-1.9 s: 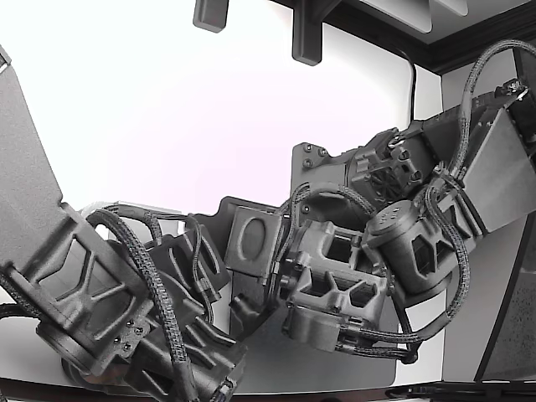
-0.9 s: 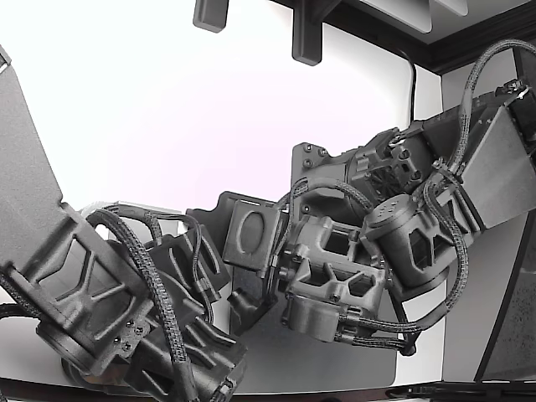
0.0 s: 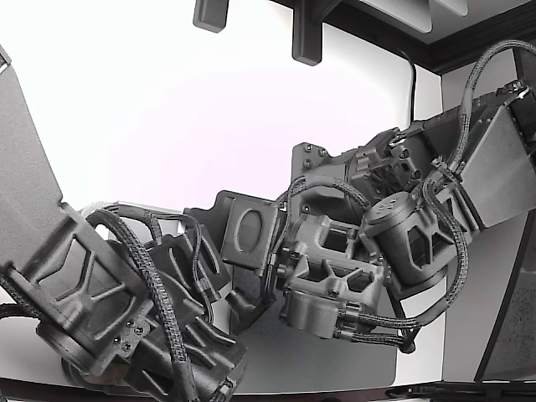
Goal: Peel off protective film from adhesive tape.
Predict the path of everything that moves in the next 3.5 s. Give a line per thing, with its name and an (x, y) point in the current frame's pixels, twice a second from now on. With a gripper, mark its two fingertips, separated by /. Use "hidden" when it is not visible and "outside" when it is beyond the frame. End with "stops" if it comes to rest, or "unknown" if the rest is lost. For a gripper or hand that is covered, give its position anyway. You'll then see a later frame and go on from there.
small protective film strip: hidden hidden hidden (227, 204) (254, 183) (275, 90) (255, 120) (247, 148)
right gripper: (183, 214)/(186, 219) (188, 217)/(190, 222) (191, 215)/(196, 223) (220, 184)/(226, 195) (251, 153)/(251, 172) (296, 53)/(275, 90) (268, 85)/(255, 121) (251, 110)/(247, 147)

